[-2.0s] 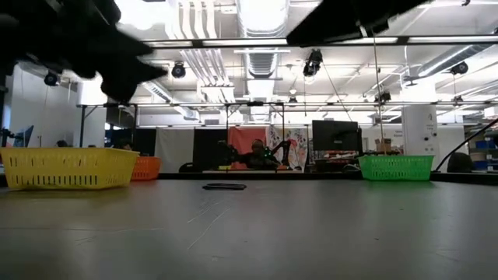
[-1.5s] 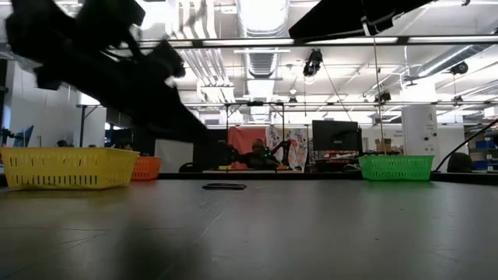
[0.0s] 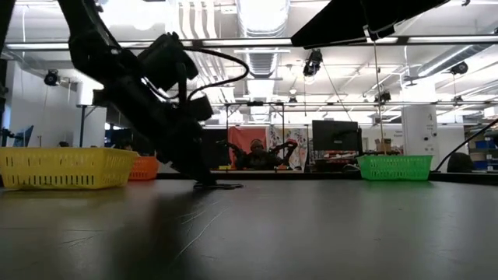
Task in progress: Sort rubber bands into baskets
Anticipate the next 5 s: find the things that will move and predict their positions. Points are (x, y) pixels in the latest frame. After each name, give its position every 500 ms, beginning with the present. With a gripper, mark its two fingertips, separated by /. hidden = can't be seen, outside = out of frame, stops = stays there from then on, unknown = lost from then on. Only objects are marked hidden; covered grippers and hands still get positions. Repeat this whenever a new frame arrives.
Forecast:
black rubber band: (220, 187) (176, 154) hidden hidden hidden hidden hidden hidden hidden hidden hidden
left gripper: (210, 186)/(215, 184) (171, 150)/(174, 149) (145, 149)/(149, 148) (130, 160)/(141, 159) (128, 124)/(145, 120) (91, 50)/(101, 43) outside outside outside outside outside
right gripper: (293, 45)/(290, 40) (295, 49)/(292, 43) (297, 54)/(294, 47) (298, 58)/(295, 52) (295, 64)/(291, 58) (290, 70)/(286, 64) (288, 67)/(284, 61) (292, 61)/(281, 55) (293, 60)/(280, 54) (290, 61)/(280, 55) (287, 63)/(279, 56)

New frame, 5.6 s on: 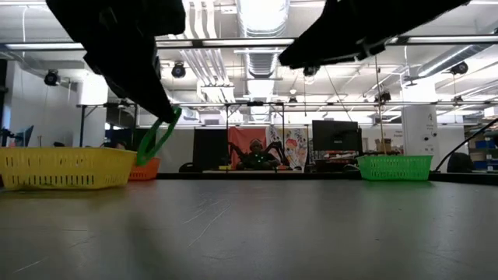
green rubber band: (158, 136) (146, 147) (101, 93) (160, 84) (243, 116) (289, 148) (302, 175) (304, 184) (303, 184) (301, 183) (315, 172)
left gripper: (172, 123)/(176, 120) (160, 138)/(165, 135) (117, 86)/(122, 84) (173, 73)/(177, 70) (252, 104)/(257, 100) (295, 139)/(299, 135) (306, 171)/(310, 167) (275, 137)/(282, 130) (258, 121)/(263, 107) (251, 126)/(255, 114) (245, 133)/(249, 121)
right gripper: (282, 65)/(279, 58) (308, 53)/(301, 42) (306, 55)/(301, 46) (297, 69)/(293, 63) (297, 86)/(293, 82) (318, 103)/(315, 99) (330, 133)/(326, 129) (304, 153)/(300, 149) (308, 187)/(298, 184) (310, 187)/(301, 184) (317, 163)/(311, 159)

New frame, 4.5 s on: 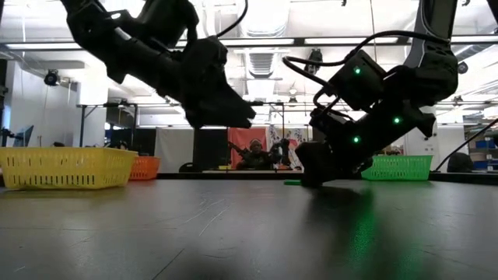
green rubber band: (301, 183) (315, 172) (373, 141) hidden hidden hidden hidden hidden hidden hidden hidden
left gripper: (251, 126)/(255, 114) (245, 133)/(249, 121) (240, 137)/(243, 128) (209, 108)/(212, 100) (178, 79)/(182, 72) outside outside outside outside outside outside
right gripper: (310, 187)/(301, 184) (317, 163)/(311, 159) (376, 131)/(372, 129) (382, 142)/(372, 140) (388, 153)/(373, 152) (379, 136)/(363, 134) (363, 107)/(349, 104) (357, 97)/(344, 94) (349, 80)/(337, 75) stops

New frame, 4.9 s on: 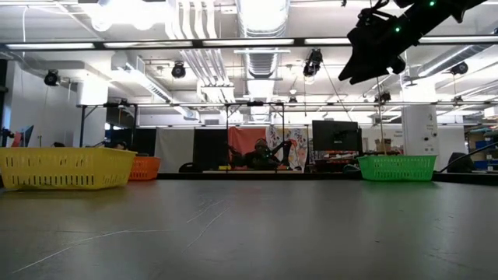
green rubber band: hidden hidden (50, 146) (206, 142) (276, 172) (296, 190) (296, 190) (296, 190) (329, 137) (379, 136) hidden
left gripper: outside outside (71, 131)/(77, 126) (214, 131)/(219, 127) (282, 166)/(287, 161) (302, 157)/(307, 152) (261, 97)/(268, 93) (226, 64)/(233, 56) (200, 62)/(205, 52) (184, 39)/(188, 32) (152, 23)/(156, 16)
right gripper: (351, 83)/(338, 79) (344, 76)/(333, 70) (318, 51)/(315, 38) (305, 77)/(305, 63) (310, 126)/(307, 121) (314, 174)/(310, 170) (313, 194)/(307, 189) (312, 194)/(307, 190) (338, 136)/(334, 134) (387, 138)/(383, 137) (383, 154)/(378, 152)

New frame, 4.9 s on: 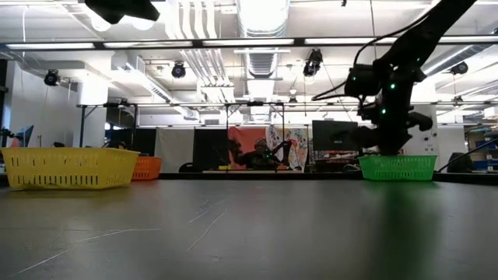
left gripper: (156, 20)/(160, 14) (136, 32)/(141, 26) (129, 36)/(129, 26) (134, 29)/(127, 14) (123, 42)/(114, 30) (128, 54)/(118, 42) (130, 63)/(120, 52) (132, 74)/(122, 65) stops
right gripper: (390, 161)/(385, 160) (358, 126)/(347, 120) (337, 93)/(330, 82) (344, 66)/(351, 53) (385, 54)/(393, 47) (396, 61)/(405, 54) (395, 66)/(403, 59) stops

